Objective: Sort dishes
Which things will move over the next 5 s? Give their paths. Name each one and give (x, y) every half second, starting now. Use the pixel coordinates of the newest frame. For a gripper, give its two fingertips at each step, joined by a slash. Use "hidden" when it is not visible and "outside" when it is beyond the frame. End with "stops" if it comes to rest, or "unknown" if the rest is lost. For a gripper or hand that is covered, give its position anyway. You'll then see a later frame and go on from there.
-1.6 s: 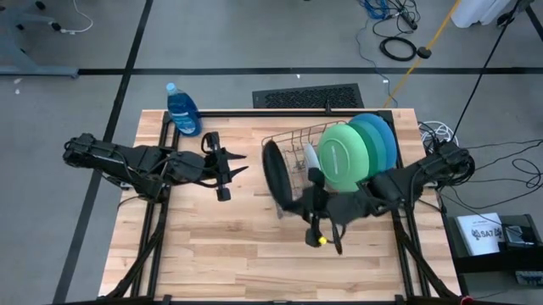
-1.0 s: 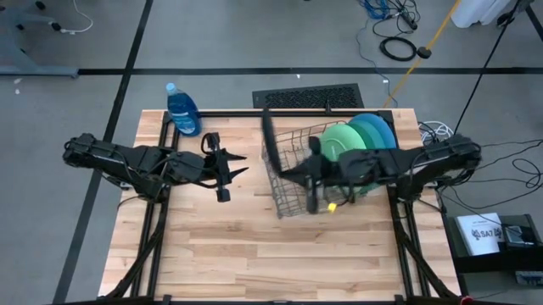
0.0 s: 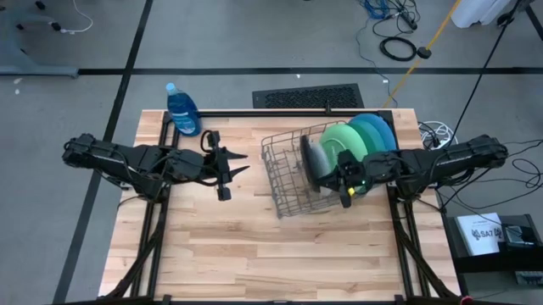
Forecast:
pale gray plate: (321, 167) (323, 166) (326, 165) (328, 164) (328, 162) (327, 160) stops
robot's left gripper: (248, 156)/(250, 165) (248, 157)/(249, 166) (248, 157)/(250, 166) (248, 157)/(250, 166) (248, 158)/(250, 167) (248, 158)/(250, 167) (248, 158)/(250, 167) (249, 159)/(250, 168) (279, 168)/(279, 177) (305, 146)/(306, 154) (307, 146)/(308, 154)

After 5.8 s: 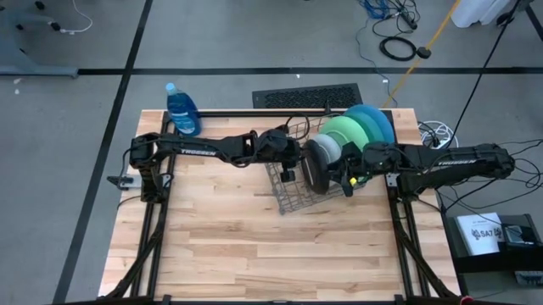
black plate: (315, 167) (319, 164) (317, 163) (320, 163) (324, 163) (324, 164) (323, 165) (317, 166) (311, 168) (306, 170) (303, 171)
pale gray plate: (327, 158) (329, 156) (328, 156) (329, 156) (329, 156) (329, 156) (328, 156) (324, 155) (319, 156) (314, 157) (312, 158)
light green plate: (344, 149) (348, 146) (345, 146) (345, 146) (345, 146) (343, 145) (341, 145) (337, 144) (333, 145) (330, 147) (327, 148)
teal plate: (359, 144) (363, 141) (361, 141) (361, 141) (361, 141) (361, 140) (359, 140) (356, 139) (351, 140) (346, 141) (344, 142)
blue plate: (369, 138) (372, 134) (371, 134) (370, 134) (370, 133) (369, 133) (368, 132) (365, 132) (360, 133) (356, 135) (353, 136)
wire dish rack: (321, 160) (324, 159) (324, 159) (324, 159) (324, 159) (324, 159) (323, 159) (320, 158) (315, 158) (310, 159) (307, 160)
robot's right gripper: (321, 174)/(322, 168) (321, 170)/(324, 164) (318, 167)/(320, 161) (323, 157)/(327, 150) (325, 149)/(329, 141) (336, 151)/(342, 144) (334, 156)/(338, 150) (321, 164)/(324, 157) (319, 168)/(321, 160) (312, 172)/(313, 163) (310, 174)/(311, 165)

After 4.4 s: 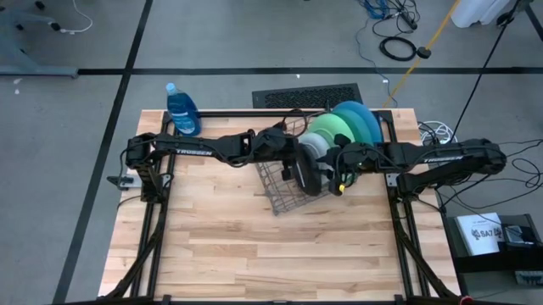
robot's left gripper: (303, 146)/(304, 154) (303, 146)/(302, 154) (294, 157)/(292, 164) (284, 159)/(282, 166) (276, 163)/(275, 171) (289, 165)/(288, 173) (267, 149)/(268, 158) (265, 152)/(266, 160) stops
robot's right gripper: (313, 172)/(314, 163) (310, 173)/(311, 165) (307, 172)/(307, 163) (308, 165)/(311, 158) (309, 168)/(312, 161) (301, 186)/(297, 177) (311, 173)/(316, 160) (314, 180)/(323, 173) (318, 181)/(328, 175) (305, 180)/(314, 173) (300, 178)/(302, 176)

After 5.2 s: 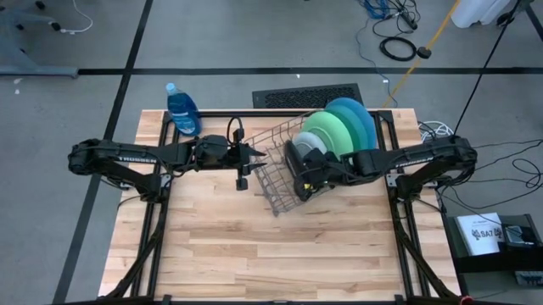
black plate: (298, 167) (296, 165) (293, 167) (297, 164) (300, 162) (300, 162) (300, 162) (292, 163) (288, 161) (288, 159) (294, 158)

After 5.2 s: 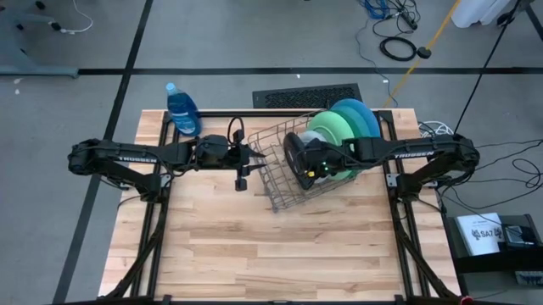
black plate: (297, 158) (300, 160) (300, 159) (300, 159) (300, 158) (301, 158) (308, 159) stops
robot's left gripper: (266, 157)/(266, 165) (265, 157)/(266, 165) (265, 157)/(266, 165) (265, 157)/(266, 165) (265, 157)/(266, 165) (265, 157)/(266, 165) (266, 157)/(266, 165) (264, 155)/(265, 163) (225, 149)/(227, 157) (221, 161)/(223, 168) (223, 175)/(223, 175)
robot's right gripper: (299, 171)/(300, 170) (300, 173)/(301, 172) (298, 174)/(301, 172) (295, 174)/(302, 169) (303, 173)/(311, 167) (309, 163)/(317, 156) (306, 158)/(307, 158) (308, 151)/(308, 151) (321, 174)/(321, 174) (347, 182)/(347, 182) (345, 190)/(345, 190)

